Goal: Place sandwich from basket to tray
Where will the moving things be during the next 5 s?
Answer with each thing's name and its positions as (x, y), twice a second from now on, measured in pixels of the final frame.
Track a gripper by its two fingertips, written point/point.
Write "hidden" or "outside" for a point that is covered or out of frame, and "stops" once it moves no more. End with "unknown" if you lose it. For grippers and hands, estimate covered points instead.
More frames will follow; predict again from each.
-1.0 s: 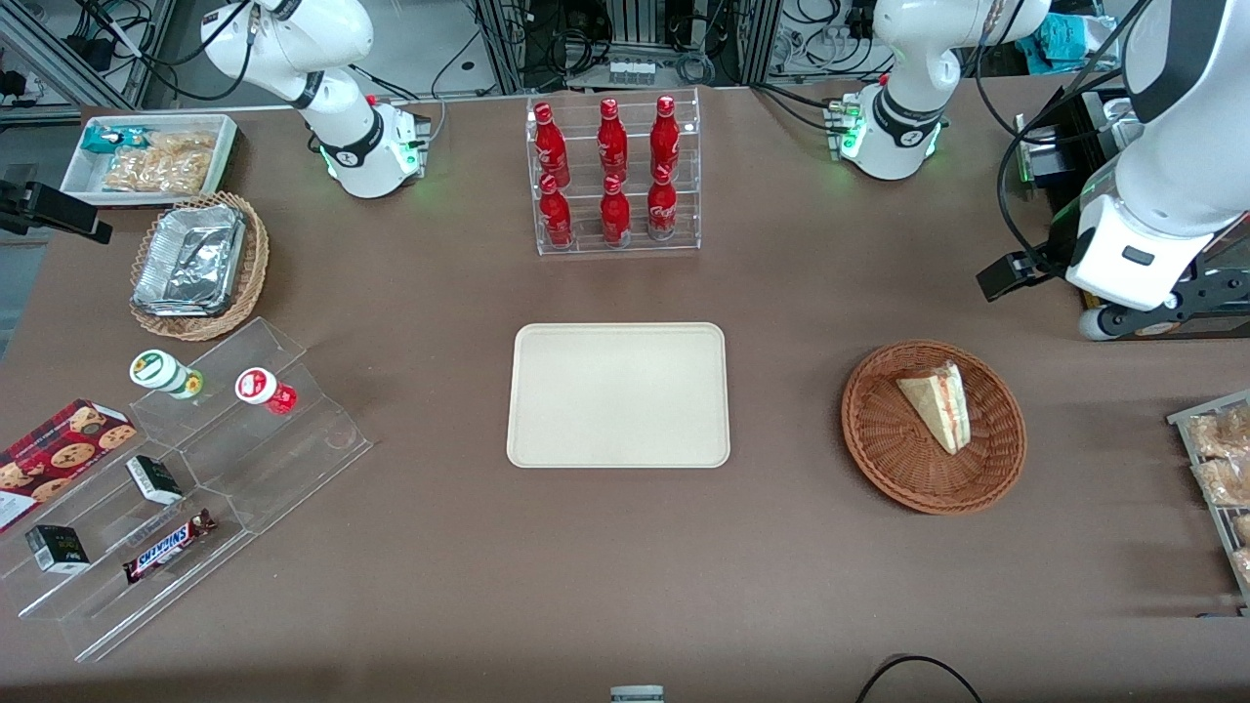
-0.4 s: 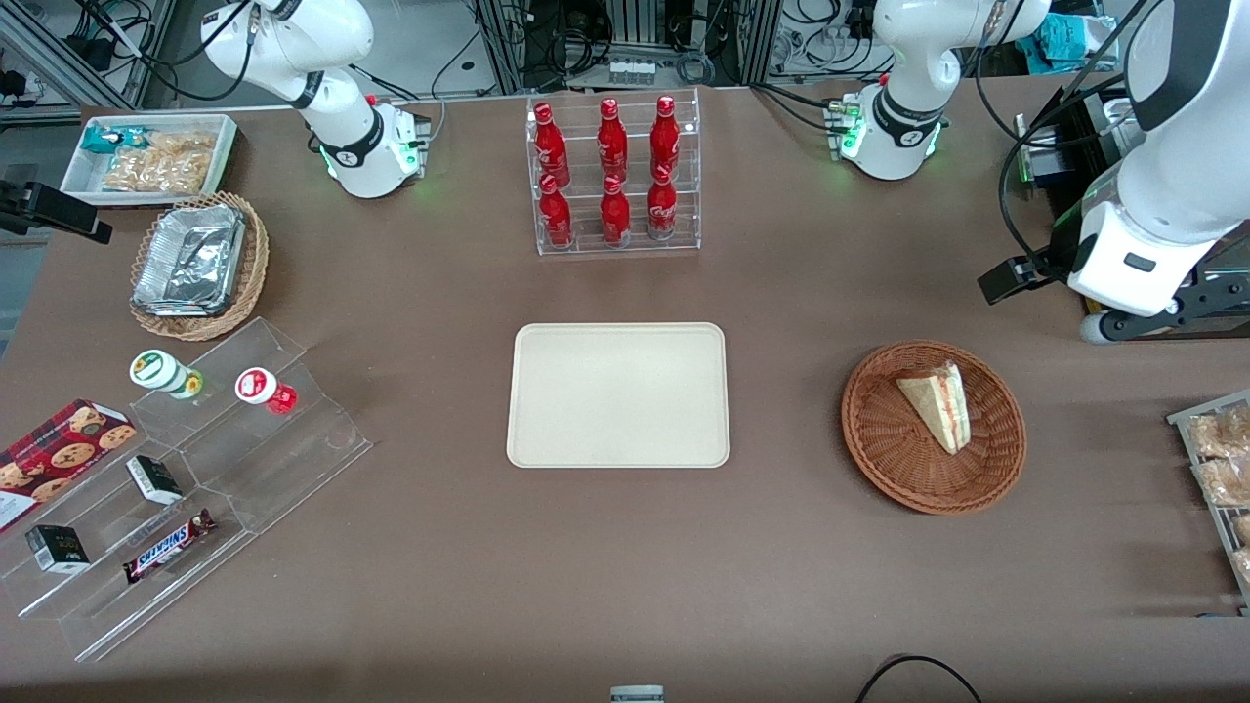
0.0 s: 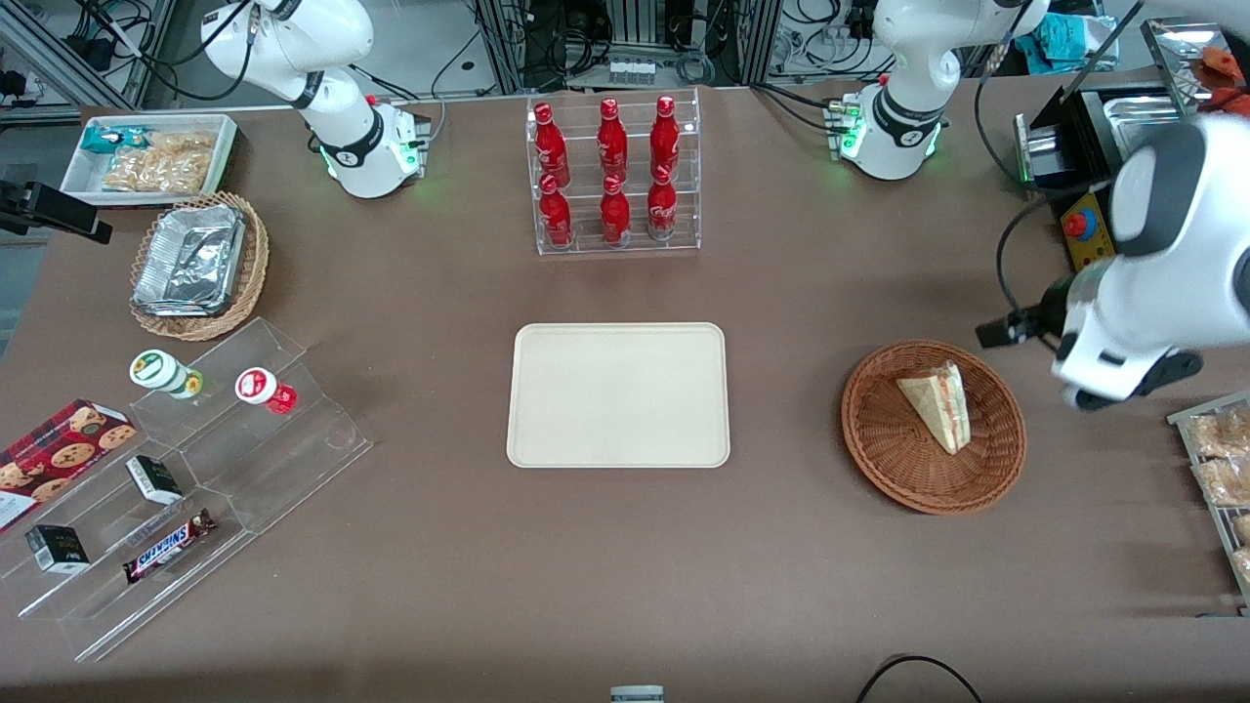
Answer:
wrapped triangular sandwich: (937, 404) (937, 404) (937, 404) (937, 410) (845, 419) (703, 410) hidden hidden (621, 381) stops
gripper: (986, 331)/(1052, 305) (930, 397)/(979, 371) (926, 402)/(968, 376) (930, 404)/(950, 390) (862, 413)/(872, 410) (691, 392)/(700, 390) (621, 367)/(639, 364) (607, 383)/(661, 371) (786, 380)/(850, 361) (1006, 293)/(1081, 278) (1056, 238)/(1139, 218)

